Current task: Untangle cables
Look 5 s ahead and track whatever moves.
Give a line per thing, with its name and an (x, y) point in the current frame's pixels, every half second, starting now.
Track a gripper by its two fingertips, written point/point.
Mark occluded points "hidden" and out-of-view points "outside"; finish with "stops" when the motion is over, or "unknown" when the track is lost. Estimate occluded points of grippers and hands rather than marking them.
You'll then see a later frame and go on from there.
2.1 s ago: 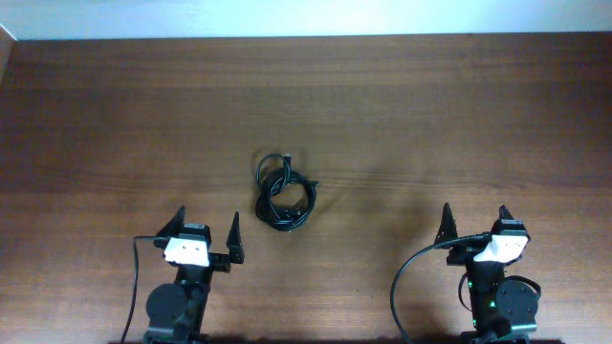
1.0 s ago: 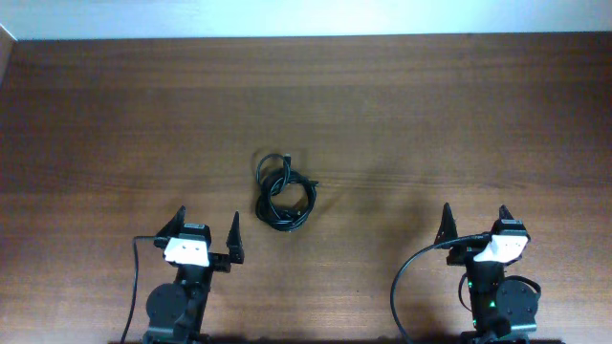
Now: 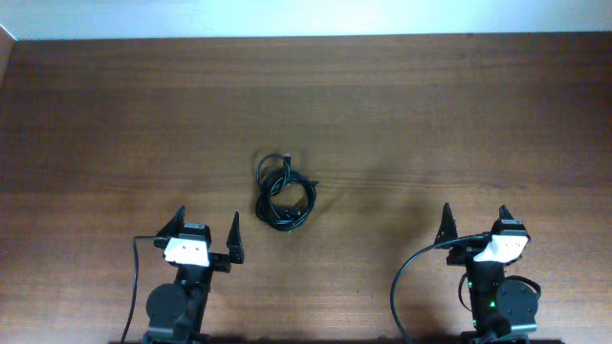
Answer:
robot's left gripper: (186, 208)/(236, 213) (186, 208)/(236, 213) (187, 209)/(237, 215) (178, 213)/(231, 220) (185, 204)/(236, 210) (203, 194)/(250, 198) (209, 182)/(255, 188) (220, 173)/(265, 181) (230, 164)/(276, 162) (253, 164)/(298, 157) (261, 158)/(305, 152)

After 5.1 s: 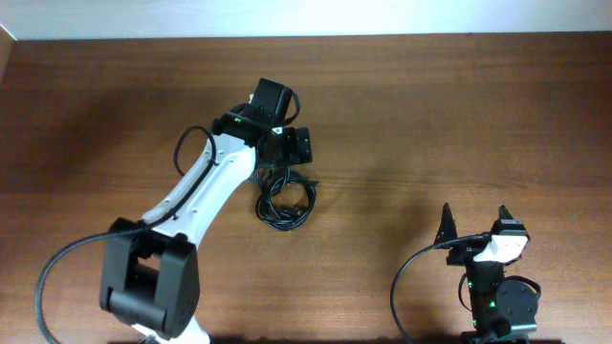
tangled black cable bundle: (285, 195) (285, 195) (285, 195) (285, 197) (286, 202) (280, 219) (265, 203) (259, 202) (255, 201) stops
robot's left gripper: (262, 158)/(306, 151) (272, 162)/(315, 157) (277, 167)/(314, 162) (283, 164)/(297, 160) (284, 166)/(287, 166) (275, 198)/(278, 197) (266, 166)/(269, 166) (254, 173)/(271, 171) (246, 166)/(285, 161) (239, 174)/(287, 167) (186, 163)/(234, 156)

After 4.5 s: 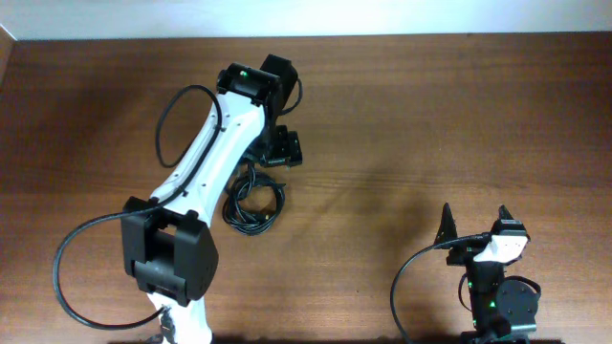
tangled black cable bundle: (252, 200) (252, 200) (252, 200) (252, 200) (252, 200) (253, 200) (258, 200) (279, 195) (309, 180) (351, 204) (374, 227)
robot's left gripper: (239, 174)/(287, 167) (186, 163)/(234, 156) (220, 157)/(247, 180) (226, 159)/(235, 174) (221, 150)/(235, 174) (232, 162)/(238, 172) (240, 166)/(240, 166) (252, 164)/(252, 164) (298, 159)/(298, 159) (348, 192)/(348, 192) (386, 216)/(386, 216)
robot's right gripper: (447, 205)/(498, 207) (447, 205)/(498, 207) (446, 205)/(496, 207) (445, 206)/(496, 206) (445, 206)/(496, 206) (445, 206)/(496, 206) (442, 207)/(485, 205) (434, 220)/(483, 211) (405, 248)/(446, 219) (396, 267)/(431, 228) (395, 269)/(429, 230)

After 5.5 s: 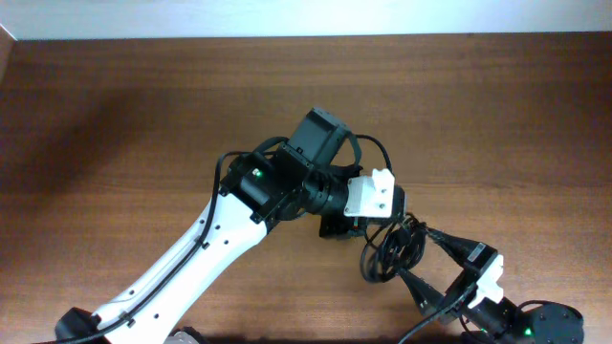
tangled black cable bundle: (395, 248) (391, 262) (390, 267) (390, 269) (387, 258) (384, 248) (388, 221) (389, 214) (391, 212) (394, 209) (400, 195)
robot's left gripper: (388, 221)/(388, 221) (399, 234)/(399, 234) (399, 233)/(399, 233) (401, 235)/(401, 235) (400, 232)/(400, 232) (389, 214)/(389, 214) (378, 190)/(378, 190) (378, 187)/(378, 187) (380, 184)/(380, 184) (382, 182)/(382, 182) (375, 168)/(375, 168)
robot's right gripper: (399, 264)/(427, 231) (400, 263)/(424, 235) (406, 257)/(416, 244) (400, 266)/(405, 259) (385, 298)/(411, 244) (388, 286)/(418, 238) (396, 267)/(432, 234) (404, 262)/(443, 241) (403, 263)/(442, 242) (396, 268)/(429, 248) (397, 250)/(432, 232)

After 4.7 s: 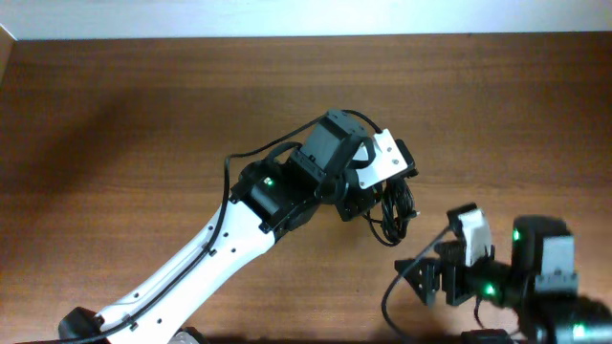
tangled black cable bundle: (395, 206) (404, 185) (409, 197) (413, 208) (409, 215) (400, 219) (391, 224) (389, 224) (389, 217) (385, 215) (382, 216)
robot's left gripper: (381, 179)/(381, 179) (391, 165)/(391, 165) (417, 193)/(417, 193) (413, 195)/(413, 195) (364, 184)/(364, 184) (357, 162)/(357, 162) (284, 76)/(301, 92) (304, 115)/(318, 132) (281, 159)/(306, 207) (319, 189)/(320, 252) (339, 197)/(333, 248)
robot's right gripper: (397, 264)/(433, 248) (396, 240)/(430, 220) (405, 217)/(439, 203) (416, 211)/(417, 211) (399, 216)/(400, 216) (395, 217)/(395, 217) (392, 235)/(392, 234) (390, 235)/(390, 235) (390, 224)/(390, 224) (384, 227)/(384, 226) (383, 228)/(383, 227)

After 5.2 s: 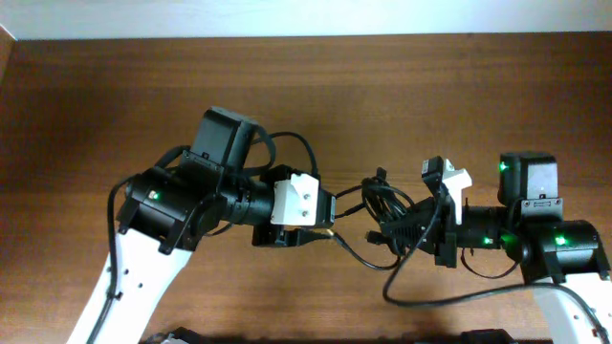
tangled black cable bundle: (382, 215) (376, 218) (370, 220) (365, 223) (364, 226) (363, 227) (359, 221) (346, 201) (341, 198) (336, 192) (319, 173)
robot's left gripper: (331, 201)/(328, 236) (327, 205)/(321, 274) (355, 178)/(347, 242) (359, 170)/(352, 232) (352, 183)/(348, 223) (349, 200)/(349, 205) (338, 190)/(338, 194) (324, 181)/(325, 184) (317, 180)/(318, 184) (313, 178)/(314, 181) (291, 167)/(293, 168)
robot's right gripper: (384, 223)/(384, 223) (383, 216)/(383, 215) (382, 220)/(383, 219) (365, 236)/(365, 236) (365, 242)/(365, 241) (366, 246)/(364, 239) (363, 242)/(370, 211) (365, 217)/(381, 191) (372, 203)/(376, 198) (374, 200)/(374, 200) (382, 186)/(382, 186)

